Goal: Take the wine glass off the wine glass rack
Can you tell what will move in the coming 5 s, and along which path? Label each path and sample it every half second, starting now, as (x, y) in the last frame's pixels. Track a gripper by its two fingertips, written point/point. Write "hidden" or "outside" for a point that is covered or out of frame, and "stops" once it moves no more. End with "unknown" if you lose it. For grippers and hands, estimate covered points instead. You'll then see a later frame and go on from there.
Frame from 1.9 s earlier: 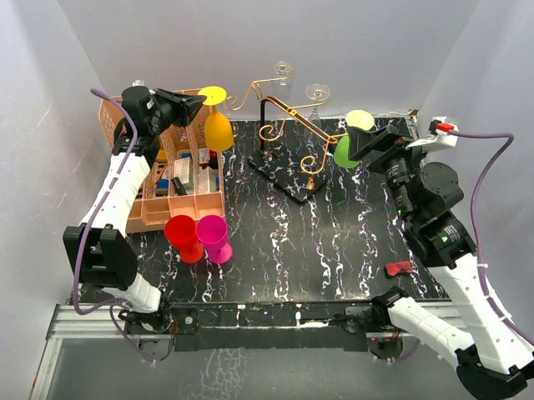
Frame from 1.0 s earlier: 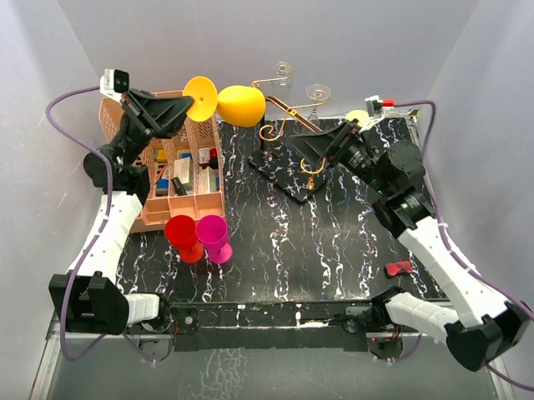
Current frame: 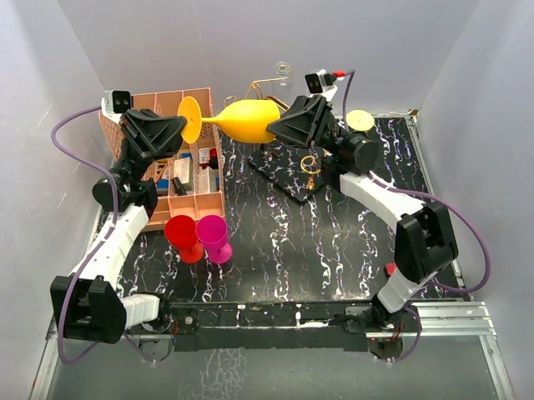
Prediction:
yellow plastic wine glass: (236, 121) (258, 139) (283, 147) (278, 175) (268, 220) (247, 241) (243, 243) stops
robot's left gripper: (186, 116)/(185, 116) (205, 131)/(188, 132) (176, 114)/(195, 115) (115, 133)/(151, 124) (102, 159)/(139, 146) (101, 164)/(138, 149) (94, 168)/(129, 151) (93, 169)/(128, 152) (94, 170)/(129, 153) (95, 170)/(130, 153) (106, 166)/(141, 151)
robot's right gripper: (267, 125)/(262, 125) (288, 144)/(286, 144) (312, 151)/(312, 149) (284, 177)/(285, 176) (262, 226)/(263, 224) (248, 253)/(249, 251) (240, 255)/(241, 253) (241, 255)/(241, 252) (237, 258)/(242, 239) (240, 234)/(258, 201) (287, 136)/(323, 126)

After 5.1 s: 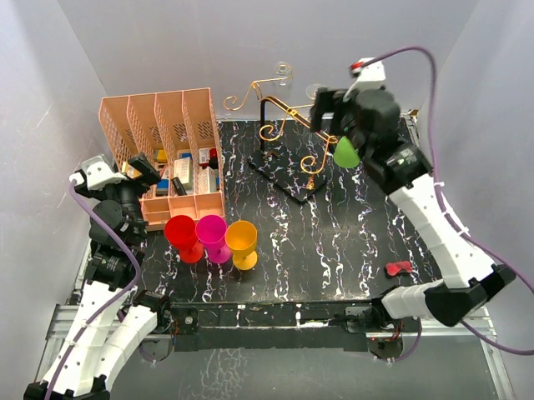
green plastic wine glass: (352, 141) (352, 141) (352, 141) (352, 141) (351, 140) (356, 138) (365, 135) (369, 135) (367, 141) (361, 141) (360, 136)
robot's left gripper: (107, 166)/(142, 151) (118, 164)/(153, 151) (122, 163)/(157, 152) (123, 163)/(158, 152) stops
robot's right gripper: (312, 109)/(348, 108) (365, 104)/(388, 117) (360, 115)/(375, 124) (358, 117)/(369, 123) (358, 118)/(367, 123) (362, 116)/(368, 119) (366, 113)/(370, 115) (365, 111)/(367, 112) (371, 114)/(372, 115) (367, 118)/(368, 119) (352, 113)/(353, 114)

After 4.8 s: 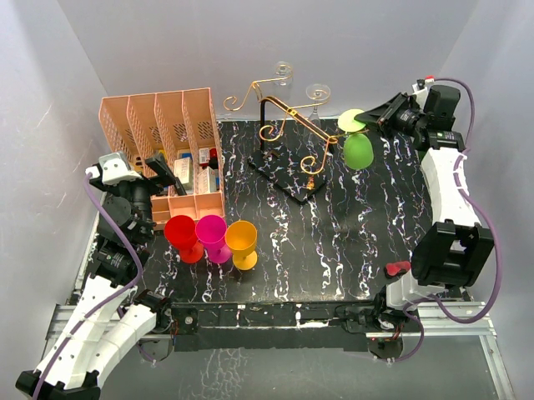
green plastic wine glass: (356, 141) (367, 127) (377, 113) (417, 126) (420, 121) (383, 124) (336, 129) (318, 132) (311, 140) (306, 146) (300, 153)
robot's left gripper: (126, 162)/(161, 152) (126, 162)/(162, 152) (126, 162)/(162, 152) (130, 162)/(165, 152) (143, 155)/(178, 147) (182, 145)/(206, 136) (263, 139)/(258, 132) (278, 145)/(262, 141) (282, 144)/(271, 141) (279, 145)/(278, 145) (277, 152)/(276, 152)
robot's right gripper: (357, 117)/(357, 118) (354, 102)/(354, 104) (387, 86)/(387, 88) (428, 111)/(429, 113) (415, 111)/(416, 112) (393, 119)/(393, 120) (375, 116)/(372, 117) (361, 118)/(358, 119) (353, 122)/(350, 123) (352, 130)/(344, 133) (372, 128)/(362, 138)

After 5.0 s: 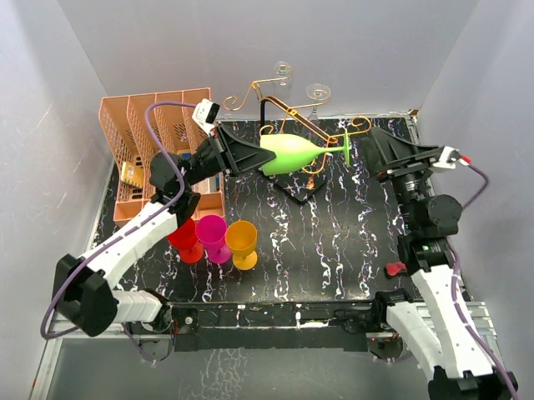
green plastic wine glass: (300, 153) (300, 181) (311, 230) (287, 237) (277, 241) (273, 242) stops
robot's left gripper: (276, 153)/(276, 153) (287, 180)/(288, 180) (315, 230)/(316, 230) (293, 237)/(294, 237) (289, 238)/(290, 239) (285, 243)/(286, 244) (281, 244)/(286, 246) (279, 221)/(302, 232) (235, 136)/(269, 145) (205, 134)/(238, 137) (198, 137)/(229, 139)
robot's right gripper: (375, 127)/(366, 137) (433, 135)/(441, 150) (445, 140)/(455, 157) (446, 141)/(456, 159) (445, 141)/(456, 159) (444, 141)/(454, 159) (440, 140)/(451, 158) (426, 137)/(438, 154) (394, 122)/(409, 137) (343, 92)/(361, 104) (317, 82)/(338, 88)

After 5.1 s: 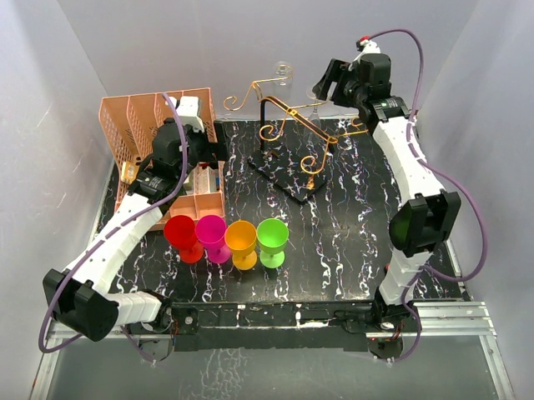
clear wine glass: (315, 115) (318, 114) (319, 114) (320, 114) (323, 113) (327, 111) (326, 111) (321, 113) (321, 114) (318, 115) (304, 109)
robot's right gripper: (315, 89)/(336, 94) (313, 93)/(332, 96) (317, 92)/(331, 96) (318, 91)/(327, 93) (321, 89)/(327, 90) (322, 85)/(326, 87) (322, 85)/(324, 87) (326, 87)/(327, 89) (328, 88)/(328, 90) (324, 90)/(324, 92) (309, 84)/(309, 86)

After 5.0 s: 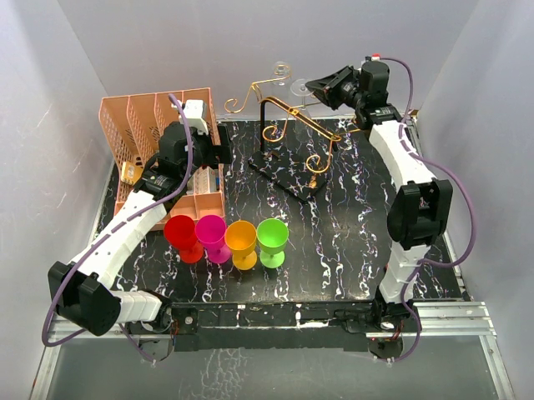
clear wine glass: (304, 109) (329, 87) (381, 91) (400, 94) (362, 93) (323, 104) (295, 117) (285, 123) (280, 127) (274, 131) (272, 132)
robot's left gripper: (201, 141)/(232, 142) (200, 141)/(231, 142) (200, 141)/(231, 142) (205, 143)/(235, 144) (213, 149)/(241, 150) (236, 147)/(251, 144) (257, 147)/(256, 143) (241, 144)/(239, 143) (238, 140)/(235, 137) stops
robot's right gripper: (309, 84)/(309, 86) (328, 55)/(329, 57) (387, 71)/(388, 73) (423, 76)/(423, 78) (392, 82)/(392, 83) (359, 82)/(357, 84) (333, 96)/(330, 98) (332, 99)/(329, 101) (324, 105)/(321, 106) (321, 105)/(318, 106) (325, 108)/(322, 109)

